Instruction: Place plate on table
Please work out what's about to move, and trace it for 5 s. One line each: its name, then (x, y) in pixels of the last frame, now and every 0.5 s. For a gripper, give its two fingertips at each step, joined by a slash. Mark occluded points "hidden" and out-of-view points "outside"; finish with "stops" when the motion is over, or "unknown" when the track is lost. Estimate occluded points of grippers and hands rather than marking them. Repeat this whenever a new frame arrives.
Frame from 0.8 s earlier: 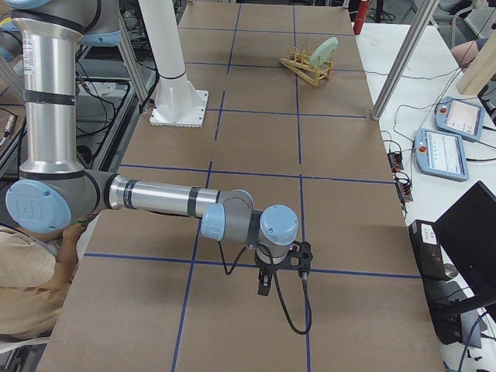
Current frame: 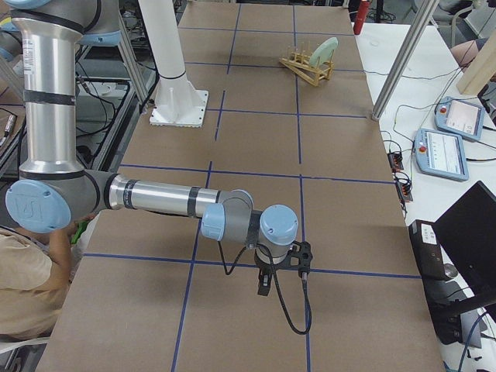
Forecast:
pale green plate: (323, 52) (323, 52) (323, 52) (323, 52) (323, 52) (323, 52) (325, 51) (329, 49) (312, 56) (292, 63) (275, 70)
right gripper: outside outside outside outside (328, 36)/(339, 28) (329, 38)/(340, 31) (332, 38)/(340, 34) (336, 37)/(340, 35) (321, 47)/(324, 45) (304, 59)/(306, 57) (290, 69)/(292, 67)

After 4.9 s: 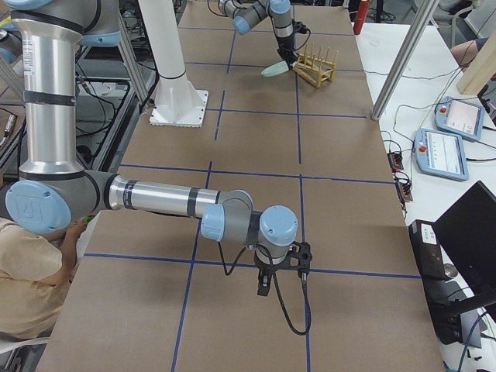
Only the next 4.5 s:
pale green plate: (276, 69) (269, 75) (261, 80) (254, 86) stops
right gripper: (290, 68)/(292, 66) (288, 74)/(291, 71) (287, 79)/(291, 76) (285, 84)/(290, 81) (313, 36)/(315, 32) outside outside outside outside outside

